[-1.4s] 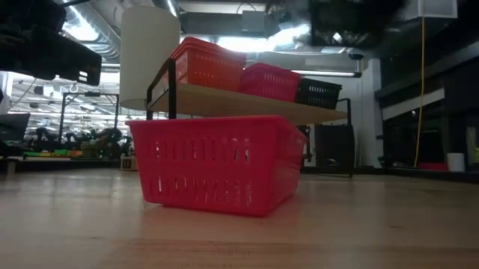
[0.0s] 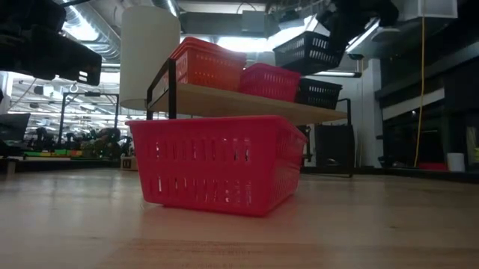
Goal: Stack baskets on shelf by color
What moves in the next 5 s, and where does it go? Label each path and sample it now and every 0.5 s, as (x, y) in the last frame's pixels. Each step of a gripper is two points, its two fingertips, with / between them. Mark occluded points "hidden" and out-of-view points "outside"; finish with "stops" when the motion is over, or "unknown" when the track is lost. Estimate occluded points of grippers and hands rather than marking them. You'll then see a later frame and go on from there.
black plastic basket: (308, 54) (311, 66) (314, 76) (316, 84) (315, 82) (315, 83) (316, 90) stops
red plastic basket: (218, 164) (218, 164) (218, 164) (218, 164) (218, 164) (218, 164) (218, 164) (218, 164) (218, 164) (220, 164) (231, 164)
robot's right gripper: (323, 53)/(323, 53) (321, 65)/(321, 65) (319, 76)/(318, 76) (321, 75)/(316, 75) (320, 29)/(315, 36) (301, 78)/(301, 77) (293, 63)/(293, 64) outside (174, 81)/(181, 87) (172, 132)/(181, 134) (212, 184)/(214, 182)

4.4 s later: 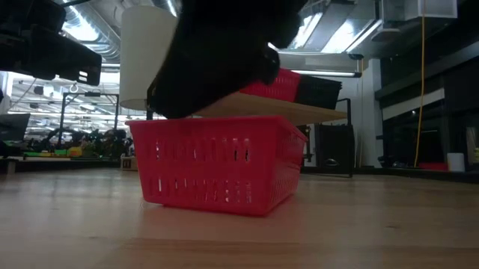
red plastic basket: (218, 164) (228, 164) (241, 115) (254, 35) (272, 27) (284, 47) (277, 44) (271, 50) (271, 58) (270, 66) (268, 75)
robot's right gripper: (161, 124)/(171, 127) (209, 185)/(215, 182) (238, 94)/(238, 94) outside (267, 36)/(267, 36) (294, 50)/(294, 50) (281, 38)/(281, 38) (277, 47)/(277, 47) (273, 52)/(273, 52) (272, 55)/(271, 56) (270, 57)/(266, 57)

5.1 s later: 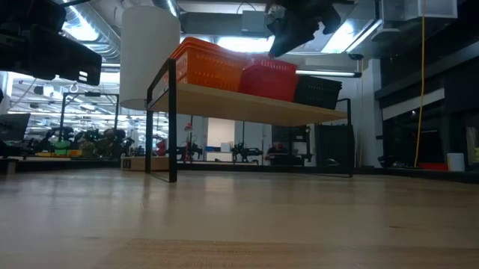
robot's right gripper: (271, 55)/(266, 56) (285, 32)/(282, 36) (303, 93)/(299, 96) (367, 130)/(359, 134) (426, 125)/(409, 130) (424, 121)/(408, 127) (420, 119)/(404, 124) (428, 91)/(411, 99) (426, 85)/(412, 92) (410, 83)/(399, 90) (403, 71)/(394, 79)

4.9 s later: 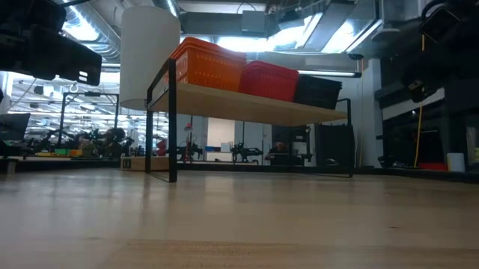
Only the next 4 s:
robot's right gripper: (402, 68)/(392, 76) (407, 66)/(397, 74) (407, 82)/(397, 89) (397, 84)/(389, 90) stops

